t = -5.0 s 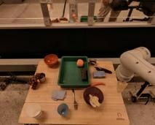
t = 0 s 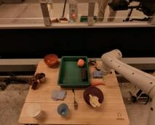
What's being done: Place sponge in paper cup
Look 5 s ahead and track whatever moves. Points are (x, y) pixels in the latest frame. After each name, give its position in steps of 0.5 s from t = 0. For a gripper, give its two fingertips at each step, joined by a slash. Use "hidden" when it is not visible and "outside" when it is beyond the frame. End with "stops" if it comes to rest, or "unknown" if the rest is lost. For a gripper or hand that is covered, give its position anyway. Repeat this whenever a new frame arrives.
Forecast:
robot's right gripper: (105, 80)/(98, 67) (104, 80)/(97, 68) (103, 81)/(96, 68) (102, 81)/(96, 69) (102, 81)/(95, 69) (101, 81)/(95, 69) (100, 81)/(94, 69) (100, 81)/(94, 69) (100, 81)/(94, 69) (100, 81)/(94, 69) (98, 78)/(95, 73)

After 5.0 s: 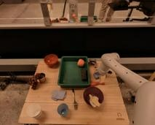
blue sponge: (98, 75) (98, 74) (98, 73) (98, 72) (98, 70) (98, 69) (98, 68) (98, 67) (98, 66) (98, 64) (98, 63)
robot's right gripper: (98, 78)/(95, 73) (97, 76)/(97, 75) (97, 76)/(97, 75) (97, 76)/(96, 75) (98, 74)/(97, 72) (100, 73)/(97, 69) (101, 70)/(100, 69) (102, 69)/(101, 68) (102, 68)/(102, 67) (102, 67)/(102, 65) (103, 67)/(102, 64)

